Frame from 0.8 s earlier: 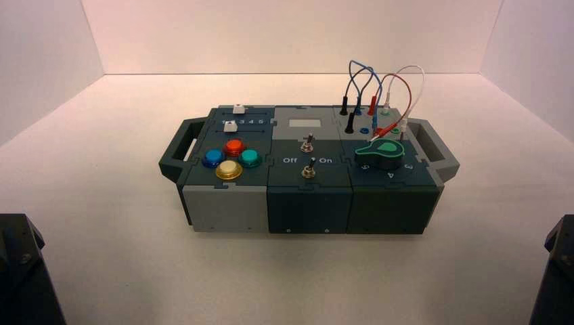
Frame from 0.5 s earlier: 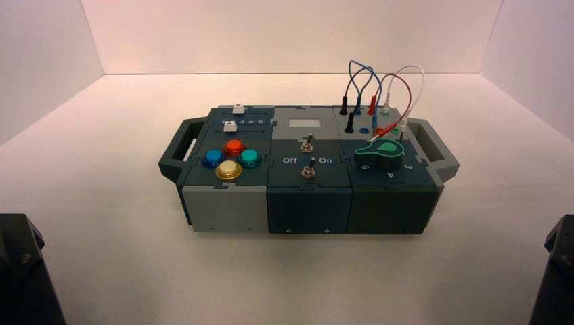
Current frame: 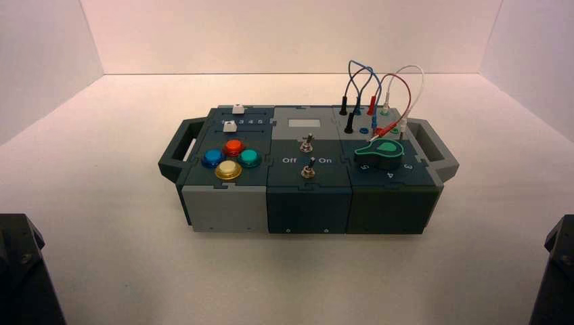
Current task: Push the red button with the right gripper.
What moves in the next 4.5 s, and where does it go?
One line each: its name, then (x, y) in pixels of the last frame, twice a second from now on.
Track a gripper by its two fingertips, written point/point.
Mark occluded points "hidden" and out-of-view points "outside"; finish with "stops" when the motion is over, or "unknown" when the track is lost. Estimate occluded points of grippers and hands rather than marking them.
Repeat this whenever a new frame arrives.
right gripper: outside outside outside (424, 4)/(428, 5) (339, 36)/(343, 39) (277, 80)/(282, 83) (250, 117)/(254, 120) (240, 135)/(244, 138) (236, 139)/(240, 141) (232, 143)/(237, 145)

